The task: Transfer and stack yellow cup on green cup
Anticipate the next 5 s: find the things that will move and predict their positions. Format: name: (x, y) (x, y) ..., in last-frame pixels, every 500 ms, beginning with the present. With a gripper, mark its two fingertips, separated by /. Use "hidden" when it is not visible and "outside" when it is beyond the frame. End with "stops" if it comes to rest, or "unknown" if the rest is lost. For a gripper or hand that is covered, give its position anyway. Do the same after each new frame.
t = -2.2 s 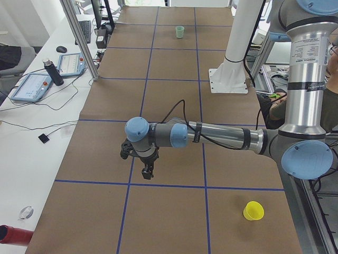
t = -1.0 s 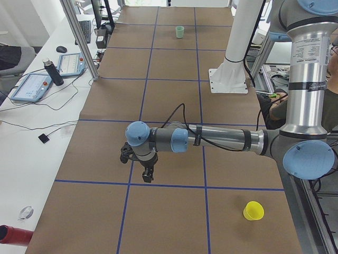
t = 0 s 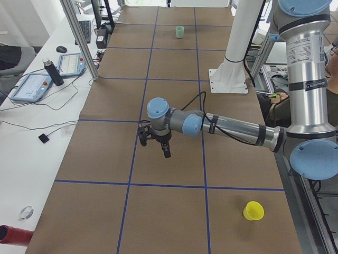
robot's left gripper: (168, 156)/(164, 141) (174, 159)/(164, 148) (185, 172)/(170, 167) (204, 176)/(187, 179) (222, 182)/(205, 188) (234, 191)/(219, 199) (240, 202)/(225, 211) (245, 201)/(231, 211) (252, 201)/(238, 211) (254, 203)/(240, 214) (256, 204)/(242, 214)
robot's right gripper: (169, 10)/(167, 6) (169, 11)/(167, 7) (169, 14)/(168, 10) (170, 16)/(168, 12) stops

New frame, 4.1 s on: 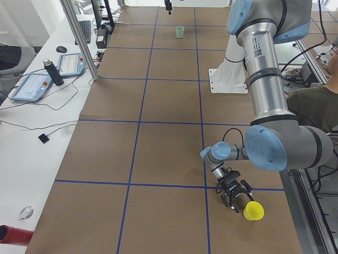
yellow cup: (253, 211) (254, 211) (254, 212) (255, 212) (245, 222) (235, 233) (225, 243) (197, 217) (167, 188) (151, 150) (136, 112)
robot's left gripper: (252, 202)/(239, 212) (254, 203)/(240, 214) (256, 204)/(243, 215) (259, 209)/(247, 218) (266, 220)/(255, 229) (262, 242)/(247, 247) (237, 250)/(219, 248) (202, 231)/(189, 223) (172, 195)/(163, 186) (145, 163)/(140, 154) (130, 118)/(129, 110)

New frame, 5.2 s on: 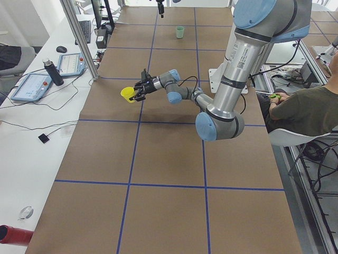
yellow cup: (128, 94) (139, 84) (150, 73) (161, 63) (162, 61) (162, 59) (163, 57) (162, 57) stops
robot's left gripper: (130, 100)/(129, 93) (142, 80)/(145, 74) (153, 64)/(158, 59) (158, 66)/(165, 62) (161, 66)/(167, 62) (160, 64)/(167, 60) (160, 61)/(166, 57) stops
robot's right gripper: (162, 20)/(160, 17) (156, 30)/(155, 27) (155, 40)/(154, 37) (154, 46)/(152, 42) (154, 49)/(153, 46) (156, 52)/(155, 48) (158, 54)/(157, 51) (160, 56)/(159, 53) stops

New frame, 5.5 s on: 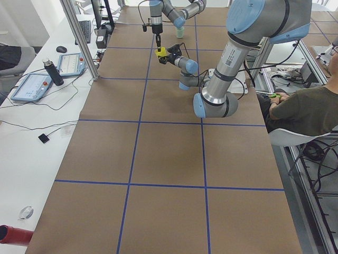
yellow cup: (161, 53) (156, 43) (158, 33) (164, 24) (169, 19) (173, 19) (176, 20) (177, 22) (178, 23) (179, 26) (180, 30)
robot's left gripper: (159, 56)/(168, 51) (158, 55)/(168, 50) (153, 57)/(162, 50) (137, 73)/(142, 65) (125, 90)/(128, 80) (122, 100)/(126, 91) (125, 111)/(130, 100) (133, 114)/(138, 102) (136, 114)/(141, 102) (139, 115)/(144, 103) (144, 123)/(149, 110)
robot's right gripper: (159, 53)/(159, 52) (155, 44)/(155, 44) (156, 28)/(156, 28) (162, 20)/(162, 20) (170, 17)/(170, 16) (173, 17)/(173, 17) (175, 20)/(175, 19) (177, 21)/(177, 21) (178, 22)/(178, 22) (178, 23)/(178, 22) (174, 24)/(174, 21)

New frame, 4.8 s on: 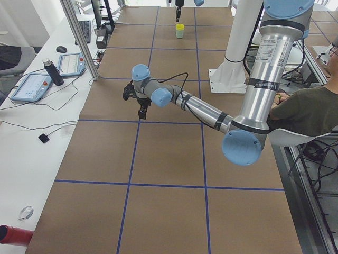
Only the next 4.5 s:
robot's left gripper: (144, 119)/(149, 106) (139, 136)/(146, 123) (133, 153)/(141, 138) (133, 160)/(142, 144) (139, 162)/(146, 146) (137, 159)/(143, 142) stops
robot's right gripper: (177, 24)/(176, 21) (166, 22)/(166, 18) (160, 16)/(160, 12) (156, 14)/(157, 9) (158, 12)/(158, 7) (160, 11)/(160, 7) stops

